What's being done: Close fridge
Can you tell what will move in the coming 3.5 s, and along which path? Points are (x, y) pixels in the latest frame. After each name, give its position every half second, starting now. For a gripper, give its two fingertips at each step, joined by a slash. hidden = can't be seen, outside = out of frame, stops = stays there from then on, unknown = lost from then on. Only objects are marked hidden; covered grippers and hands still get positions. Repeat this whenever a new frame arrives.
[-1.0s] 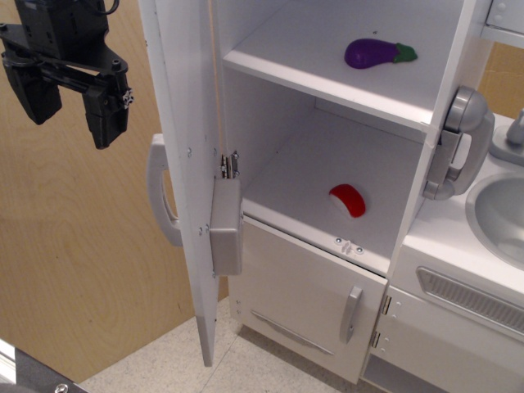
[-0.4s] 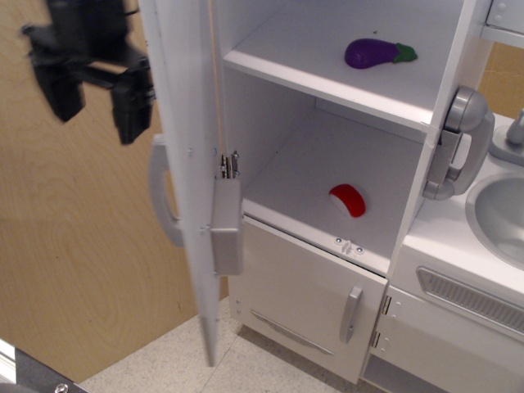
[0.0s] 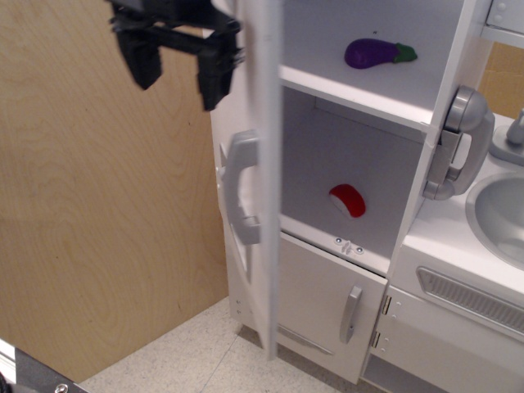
white fridge door: (247, 151) (281, 145) (291, 143) (298, 142) (315, 134) (328, 122) stops
black gripper: (145, 89)/(209, 111) (148, 68)/(211, 88) (129, 80)/(186, 99) (173, 85)/(227, 102) (215, 88)/(268, 103) (257, 83)/(308, 98) (255, 85)/(306, 97) (191, 103)/(241, 119)

